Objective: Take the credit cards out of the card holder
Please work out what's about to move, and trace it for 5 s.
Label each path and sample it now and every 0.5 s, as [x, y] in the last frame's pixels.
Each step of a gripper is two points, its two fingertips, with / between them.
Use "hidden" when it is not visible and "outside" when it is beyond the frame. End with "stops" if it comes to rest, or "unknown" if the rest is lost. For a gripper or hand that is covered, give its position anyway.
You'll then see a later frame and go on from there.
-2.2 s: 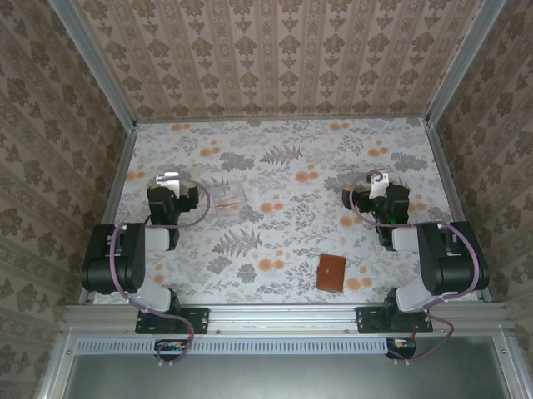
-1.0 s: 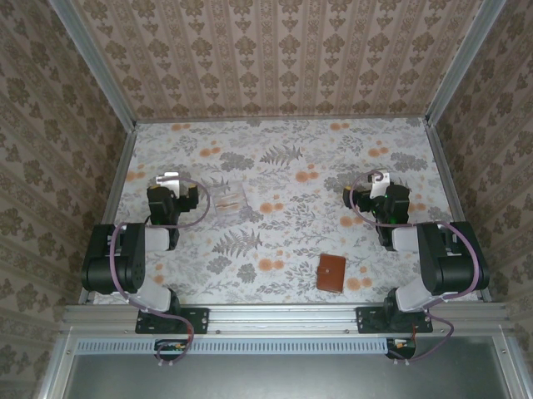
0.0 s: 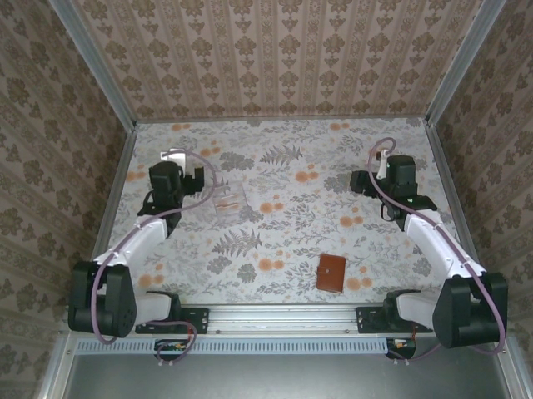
clear acrylic card stand: [229, 200] [229, 200] [229, 200] [236, 197] [247, 192] [278, 185] stops
brown leather card holder: [331, 273] [331, 273] [331, 273] [331, 273] [331, 273] [331, 273] [331, 273] [331, 273] [331, 273] [328, 271] [310, 260]
robot's left gripper: [164, 168]/[195, 168] [183, 191]/[204, 185] [208, 194]/[217, 191] [212, 196]/[215, 195] [230, 185]/[231, 185] [262, 174]/[263, 174] [260, 174]/[264, 174] [253, 170]/[261, 170] [241, 182]/[252, 181] [234, 183]/[246, 182] [223, 191]/[234, 189]
robot's right gripper: [356, 176]/[380, 179] [341, 195]/[364, 198] [340, 194]/[363, 197] [340, 195]/[364, 198] [340, 195]/[363, 198] [339, 195]/[363, 198] [338, 197]/[362, 200] [324, 235]/[351, 238] [320, 264]/[350, 269] [318, 269]/[345, 273] [298, 254]/[320, 257]

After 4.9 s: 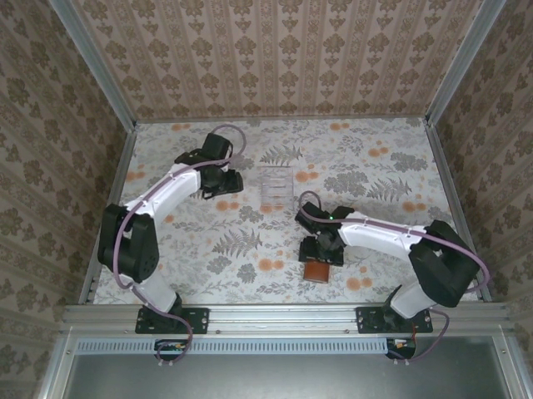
brown leather card holder: [317, 264] [282, 240] [276, 237] [276, 237] [276, 237] [276, 237] [277, 237] [281, 239] stops
robot's left gripper: [227, 189]/[238, 187] [217, 207]/[228, 205] [219, 213]/[231, 211] [247, 215]/[258, 214] [268, 229]/[278, 229] [267, 235]/[276, 235] [271, 235]/[273, 235] [277, 233]/[278, 233] [267, 233]/[272, 232] [260, 236]/[264, 235] [258, 239]/[259, 239]
robot's right gripper: [306, 260]/[329, 263] [272, 237]/[293, 238] [264, 233]/[288, 234] [288, 226]/[307, 233] [298, 223]/[315, 231] [299, 225]/[315, 232] [296, 226]/[310, 233] [286, 233]/[298, 238] [288, 232]/[299, 236] [287, 233]/[301, 236] [272, 230]/[298, 229]

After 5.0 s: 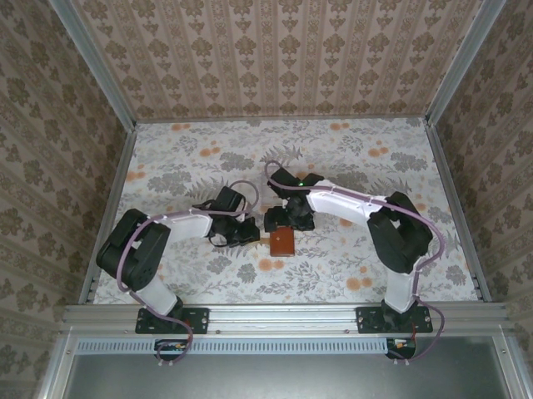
robot's left gripper: [258, 240]/[259, 239] [259, 240]/[260, 239] [261, 240]/[261, 240] [261, 241]/[261, 240] [255, 240]/[255, 240] [249, 240]/[249, 239] [248, 240]/[249, 239] [243, 231]/[248, 229] [267, 227]/[271, 226] [271, 236]/[274, 235] [271, 237]/[273, 237]
robot's right gripper: [272, 230]/[298, 229] [269, 237]/[296, 233] [275, 237]/[301, 232] [279, 231]/[302, 227] [296, 229]/[310, 227] [301, 236]/[318, 234] [304, 240]/[327, 236] [300, 234]/[321, 231] [299, 230]/[312, 228] [297, 230]/[309, 229] [280, 225]/[288, 226]

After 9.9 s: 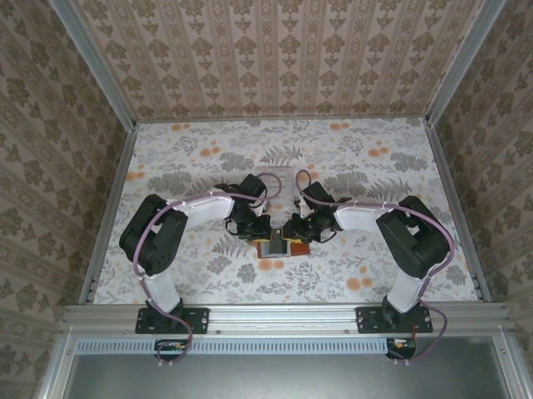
black credit card: [278, 241] [277, 241] [285, 240] [291, 239] [290, 240] [290, 241] [290, 242] [294, 233] [293, 204] [283, 185] [278, 186]
robot's left gripper: [265, 240]/[268, 240] [264, 240]/[267, 240] [264, 240]/[266, 240] [263, 240]/[266, 240] [264, 240]/[266, 240] [260, 234]/[263, 234] [254, 241]/[256, 241] [255, 242]/[257, 242] [244, 221]/[247, 221] [223, 222]/[226, 221] [218, 224]/[221, 222]
robot's right gripper: [284, 237]/[289, 239] [282, 236]/[285, 238] [292, 235]/[293, 235] [298, 234]/[300, 234] [293, 234]/[296, 234] [293, 235]/[295, 235] [294, 237]/[296, 238] [297, 229]/[298, 229] [294, 197]/[295, 197] [282, 182]/[283, 181] [274, 181]/[274, 181]

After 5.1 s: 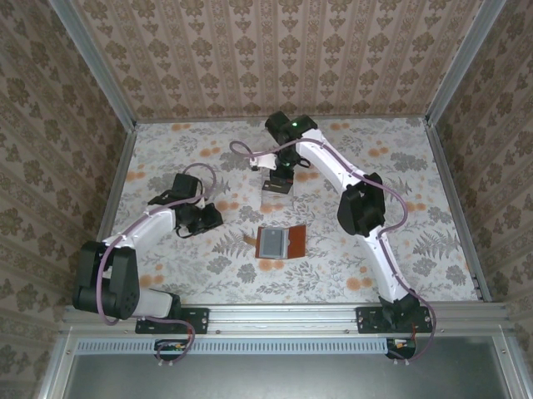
black credit card: [277, 187] [278, 192] [278, 196] stops
robot's left gripper: [217, 224]/[220, 223] [217, 224]/[220, 222] [217, 226]/[220, 224] [219, 223]/[222, 222] [253, 223]/[255, 222] [255, 238]/[257, 238] [255, 243]/[256, 243] stops
robot's right gripper: [274, 184]/[274, 183] [276, 193]/[276, 192] [275, 199]/[276, 196] [274, 190]/[274, 187] [277, 180]/[280, 177] [287, 231]/[289, 231] [292, 238]/[294, 238] [289, 233]/[292, 233] [268, 235]/[274, 236] [268, 235]/[282, 237] [282, 238]/[299, 237]

